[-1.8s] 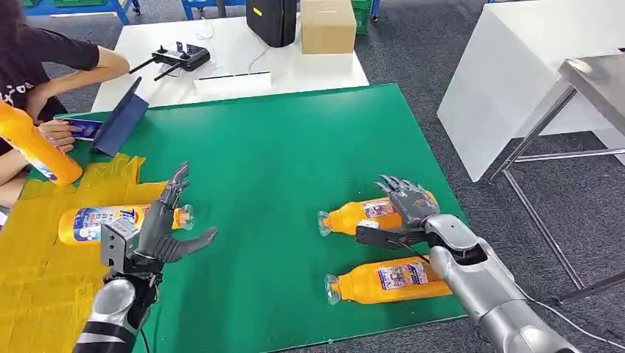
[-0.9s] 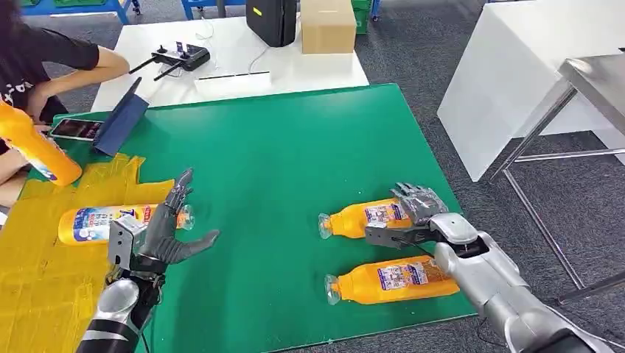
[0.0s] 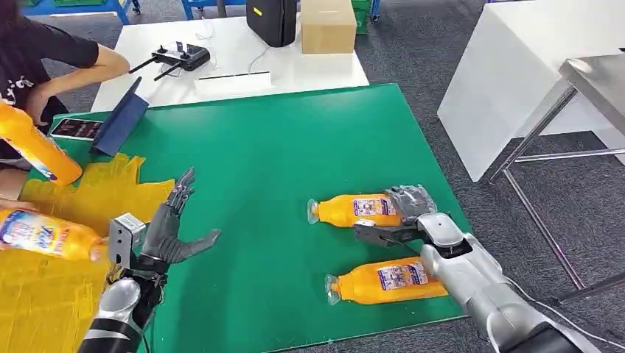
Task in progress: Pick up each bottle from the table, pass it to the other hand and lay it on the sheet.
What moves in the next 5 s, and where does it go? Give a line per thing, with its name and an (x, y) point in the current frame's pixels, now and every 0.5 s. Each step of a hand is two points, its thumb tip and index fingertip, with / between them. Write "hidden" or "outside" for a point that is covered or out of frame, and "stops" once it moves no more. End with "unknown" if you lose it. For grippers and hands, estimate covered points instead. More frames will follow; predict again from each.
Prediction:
orange bottle with clear cap: (45, 235) (1, 176) (9, 156) stops
orange bottle with clear cap: (370, 211) (362, 198) (351, 167) (325, 170) (274, 199) (259, 207) (248, 210) (244, 208) (244, 208) (196, 190) (148, 173)
left robot hand: (220, 232)/(193, 169) (221, 232)/(196, 171) (253, 244)/(240, 175) (259, 237)/(250, 167) (255, 230)/(239, 168) (254, 228)/(246, 161) (255, 234)/(254, 163) (258, 229)/(258, 167) (259, 225)/(254, 180) (217, 206)/(212, 162) (176, 187)/(170, 143)
right robot hand: (388, 225)/(385, 190) (380, 216)/(381, 180) (357, 199)/(372, 155) (321, 206)/(349, 165) (285, 236)/(296, 186) (270, 243)/(279, 194) (261, 247)/(270, 200) (259, 246)/(268, 200) (258, 246)/(268, 201) (270, 240)/(287, 185) (283, 235)/(307, 169)
human hand on the left: (37, 208)/(14, 244) (10, 181)/(5, 193) (21, 176)/(36, 182) outside (50, 108)/(76, 118) (64, 123)/(79, 128) (54, 128)/(68, 132) (55, 126)/(69, 133) (59, 126)/(74, 131) stops

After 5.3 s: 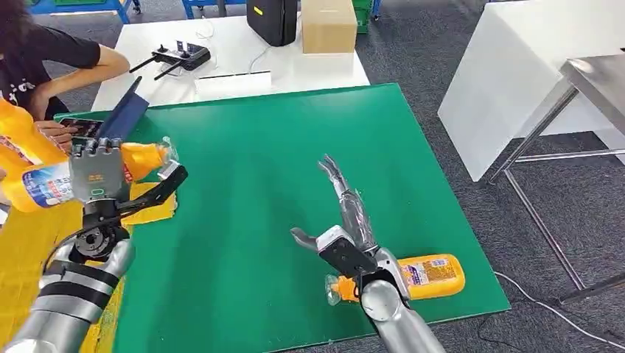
orange bottle with clear cap: (84, 175) (88, 189) (113, 197) (133, 197) stops
orange bottle with clear cap: (398, 280) (398, 280) (398, 280) (398, 280) (398, 280) (398, 280) (398, 280) (398, 280) (398, 280) (399, 277) (402, 265)
left robot hand: (127, 185)/(117, 140) (132, 199)/(125, 159) (150, 210)/(144, 174) (172, 209)/(163, 172) (185, 201)/(175, 156) (194, 207)/(178, 148) (204, 221)/(177, 156) (203, 223)/(172, 159) (201, 227)/(166, 166) (200, 229)/(165, 169) (201, 230)/(168, 171)
right robot hand: (292, 230)/(319, 162) (291, 229)/(318, 160) (288, 230)/(313, 160) (285, 231)/(309, 162) (287, 236)/(310, 167) (299, 250)/(317, 183) (326, 274)/(330, 208) (362, 298)/(353, 234) (387, 306)/(376, 243) (402, 299)/(397, 238) (418, 288)/(411, 236)

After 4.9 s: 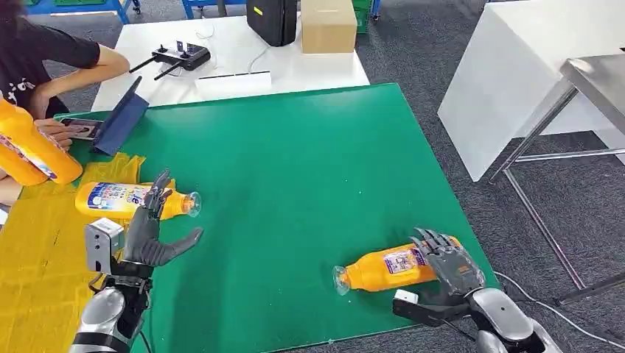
orange bottle with clear cap: (402, 265) (401, 262) (400, 256) (398, 249) (369, 227) (352, 203) (323, 212) (275, 227) (261, 229) stops
left robot hand: (201, 230)/(168, 171) (202, 230)/(169, 172) (202, 230)/(170, 173) (202, 230)/(171, 173) (212, 238)/(188, 178) (243, 251)/(230, 184) (264, 253)/(258, 184) (270, 242)/(258, 179) (271, 239)/(263, 171) (277, 240)/(272, 173) (273, 238)/(268, 185)
right robot hand: (418, 290)/(411, 238) (418, 281)/(410, 229) (417, 273)/(410, 223) (416, 267)/(410, 223) (383, 252)/(384, 209) (346, 240)/(361, 214) (306, 253)/(328, 236) (261, 272)/(280, 249) (251, 272)/(278, 242) (256, 268)/(282, 233) (257, 267)/(279, 230)
human hand on the left: (59, 122)/(79, 129) (57, 124)/(74, 128) (55, 125)/(70, 129) (54, 126)/(69, 134) (53, 124)/(68, 134) (53, 123)/(67, 133) (53, 123)/(67, 133) (53, 123)/(67, 131) stops

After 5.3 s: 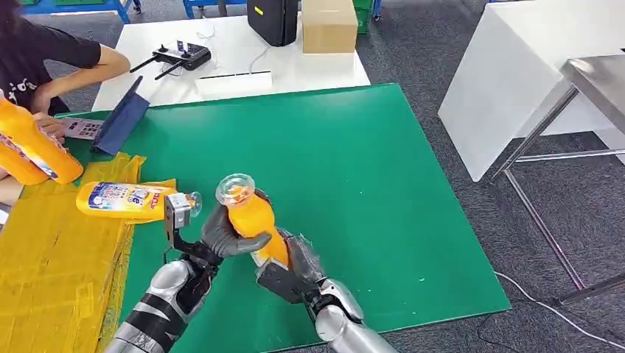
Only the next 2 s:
orange bottle with clear cap: (255, 225) (231, 220) (148, 212) (143, 214) (107, 228)
left robot hand: (270, 236)/(263, 192) (250, 220)/(229, 188) (182, 215)/(174, 177) (177, 217)/(171, 179) (151, 232)/(145, 196)
right robot hand: (257, 267)/(276, 229) (254, 264)/(275, 196) (289, 245)/(327, 174) (294, 244)/(333, 172) (302, 242)/(338, 172)
human hand on the left: (52, 120)/(64, 130) (51, 115)/(66, 124) (50, 119)/(63, 130) (50, 119)/(63, 130) (63, 123)/(85, 129)

